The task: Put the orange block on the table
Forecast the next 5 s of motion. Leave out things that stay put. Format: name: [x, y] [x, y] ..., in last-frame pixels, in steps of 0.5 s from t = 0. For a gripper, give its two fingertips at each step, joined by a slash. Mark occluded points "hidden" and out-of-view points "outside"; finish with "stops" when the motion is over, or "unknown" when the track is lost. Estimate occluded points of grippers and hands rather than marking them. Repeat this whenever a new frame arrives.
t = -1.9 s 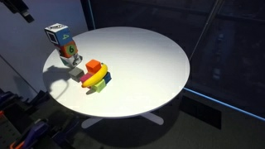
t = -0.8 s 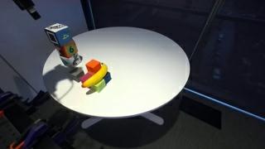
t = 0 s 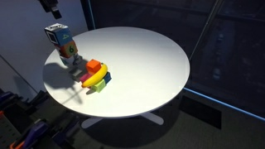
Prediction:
gripper: [58, 19]/[49, 13] [77, 27]/[65, 23] [91, 34]/[77, 32] [97, 40]/[83, 37] [96, 44]/[83, 40] [96, 48]/[83, 44] [97, 49]/[84, 45] [97, 50]/[84, 45] [96, 55]/[83, 50] [98, 59]/[85, 54] [100, 62]/[87, 57]

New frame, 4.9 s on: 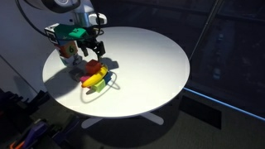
orange block: [94, 67] [94, 67] [93, 67] [93, 67] [94, 66] [90, 63] [86, 60] [84, 62] [83, 64] [85, 65] [86, 66]
gripper: [100, 61]/[87, 57] [101, 63]/[88, 59] [100, 65]/[87, 61] [98, 67]/[90, 64] [98, 66]/[90, 63] [95, 62]/[88, 59] [90, 59]/[83, 56] [87, 60]/[80, 58] [87, 64]/[80, 62] [89, 65]/[82, 62] [90, 66]/[83, 63]

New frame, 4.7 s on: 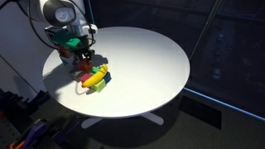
gripper: [89, 65]/[83, 63] [91, 65]/[81, 61] [92, 65]/[81, 60] [94, 61]/[82, 56] [92, 55]/[80, 50] [88, 52]/[76, 47] [81, 49]/[68, 43] [73, 43]/[59, 38] [63, 36]/[49, 32] [55, 30]/[42, 26] [46, 26]/[33, 22]

